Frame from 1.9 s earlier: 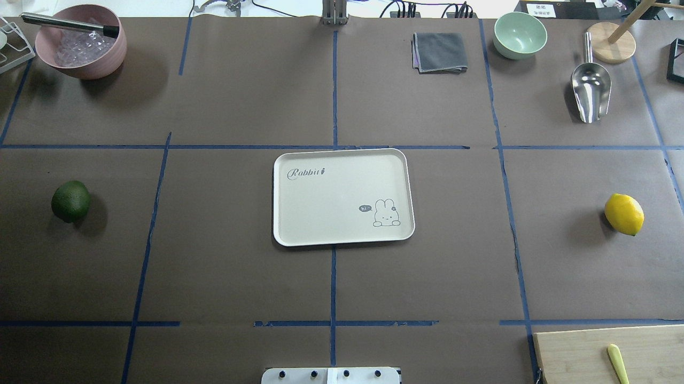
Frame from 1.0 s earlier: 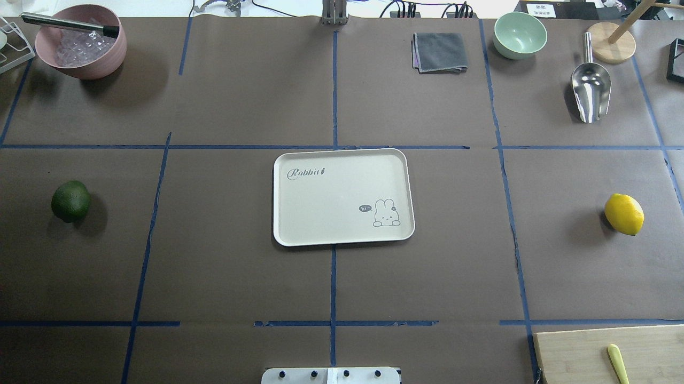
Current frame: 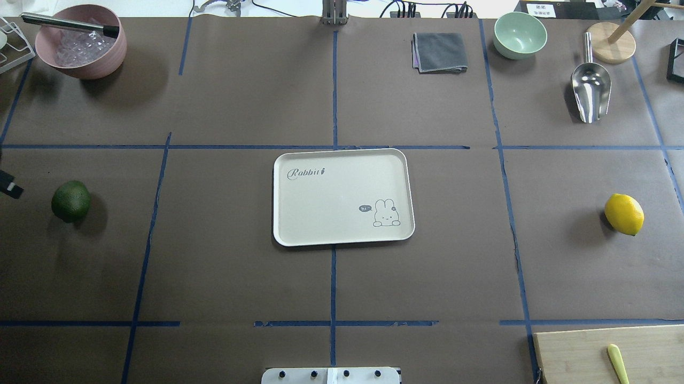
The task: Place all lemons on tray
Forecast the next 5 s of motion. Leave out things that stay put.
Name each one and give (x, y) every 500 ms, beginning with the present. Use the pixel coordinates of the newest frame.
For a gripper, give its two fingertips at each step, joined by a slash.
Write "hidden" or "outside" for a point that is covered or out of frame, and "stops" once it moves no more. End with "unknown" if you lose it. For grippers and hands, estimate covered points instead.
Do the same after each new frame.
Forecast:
dark green lemon: (71, 202) (71, 202) (71, 202) (74, 202) (97, 191) (221, 206) (303, 202) (308, 200) (303, 198) stops
robot's left gripper: outside/(15, 194) (28, 193)/(67, 195) (52, 199)/(90, 202) (67, 204)/(97, 208) (88, 193)/(115, 195) (213, 207)/(240, 204) (300, 208)/(327, 201) (298, 204)/(325, 198) (293, 205)/(320, 200) (281, 196)/(319, 188) (222, 175)/(263, 169)

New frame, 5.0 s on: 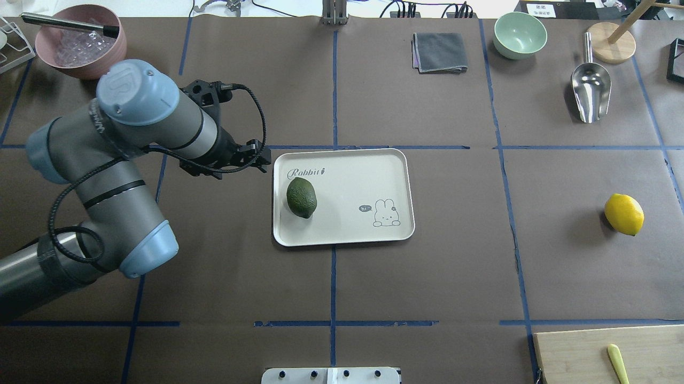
yellow lemon: (624, 214) (624, 214) (624, 214) (624, 214) (624, 214) (624, 214) (622, 214) (568, 189) (465, 176) (393, 185) (384, 192)
robot's left gripper: (224, 176)/(265, 169) (200, 172)/(243, 167) (174, 170)/(217, 170) (169, 170)/(212, 170) (159, 170)/(203, 170) (119, 166)/(164, 169) (63, 158)/(110, 167) outside/(18, 161) outside stops
robot's right gripper: outside (659, 182)/outside (626, 189)/(662, 188) (610, 201)/(644, 198) (605, 210)/(640, 205) (600, 216)/(634, 211) (601, 219)/(626, 215) (567, 195)/(592, 192) (444, 175)/(471, 179) (371, 184)/(398, 190) (367, 190)/(394, 196)

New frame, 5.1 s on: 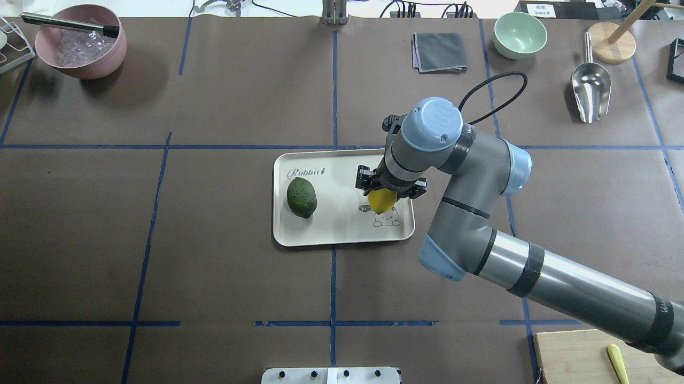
robot's right gripper: (367, 192)/(394, 198) (368, 197)/(395, 202) (364, 194)/(400, 201) (387, 187)/(428, 196) (479, 181)/(522, 186) (631, 169)/(673, 163) outside outside outside outside outside

